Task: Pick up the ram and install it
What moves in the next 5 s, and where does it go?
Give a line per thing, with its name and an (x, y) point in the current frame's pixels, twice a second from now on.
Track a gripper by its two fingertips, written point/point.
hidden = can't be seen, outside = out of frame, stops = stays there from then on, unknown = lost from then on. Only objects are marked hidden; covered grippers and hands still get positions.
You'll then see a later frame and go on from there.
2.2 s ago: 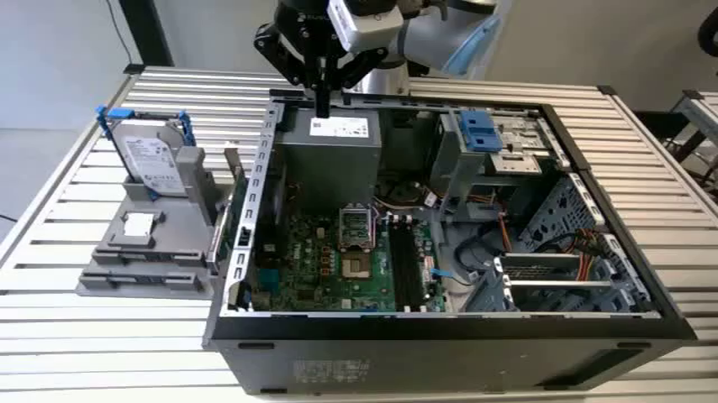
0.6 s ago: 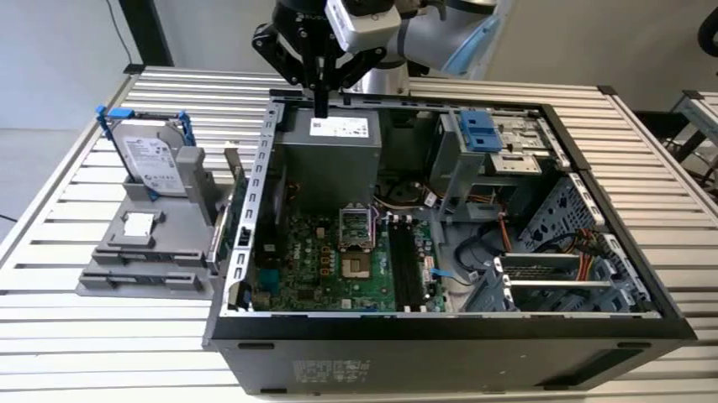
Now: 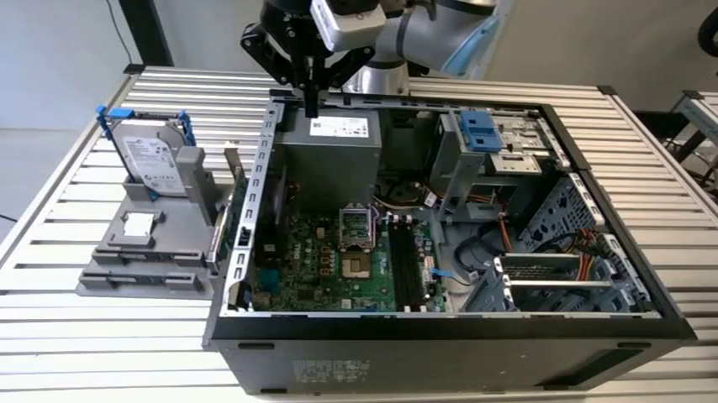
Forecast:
gripper: (312, 113)/(312, 113) (303, 112)/(303, 112) (293, 112)/(293, 112) (285, 112)/(285, 112) (275, 111)/(275, 111) (265, 111)/(265, 111) (255, 111)/(255, 111) (245, 110)/(245, 110) (236, 110)/(236, 110) (227, 110)/(227, 110) (218, 110)/(218, 110)

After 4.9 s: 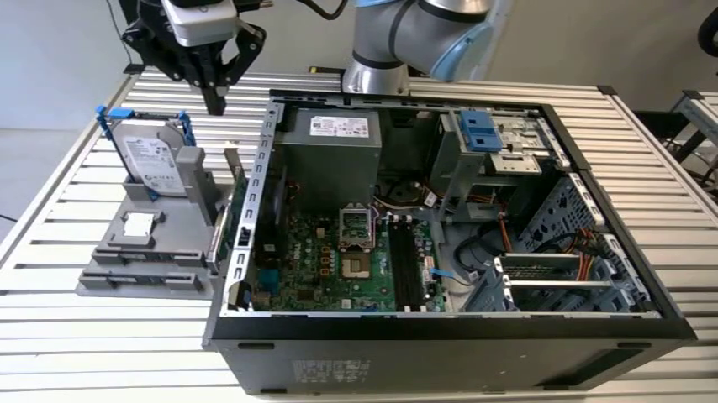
gripper: (220, 110)/(220, 110) (211, 109)/(211, 109) (201, 109)/(201, 109) (190, 109)/(190, 109) (178, 108)/(178, 108) (169, 108)/(169, 108) (159, 108)/(159, 108) (150, 108)/(150, 108) (142, 107)/(142, 107) (135, 107)/(135, 107) (133, 107)/(133, 107)

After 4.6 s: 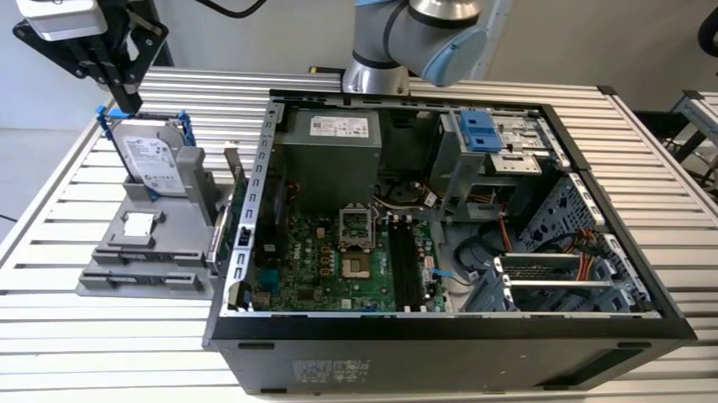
gripper: (134, 107)/(134, 107) (133, 107)/(133, 107) (131, 108)/(131, 108) (125, 112)/(125, 112) (121, 116)/(121, 116) (118, 121)/(118, 121) (114, 126)/(114, 126) (110, 130)/(110, 130) stops

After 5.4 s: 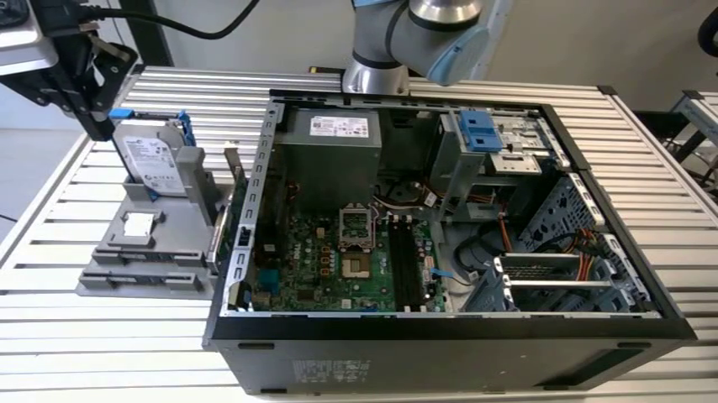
gripper: (105, 134)/(105, 134) (103, 135)/(103, 135) (99, 137)/(99, 137) (96, 141)/(96, 141) (94, 146)/(94, 146) stops

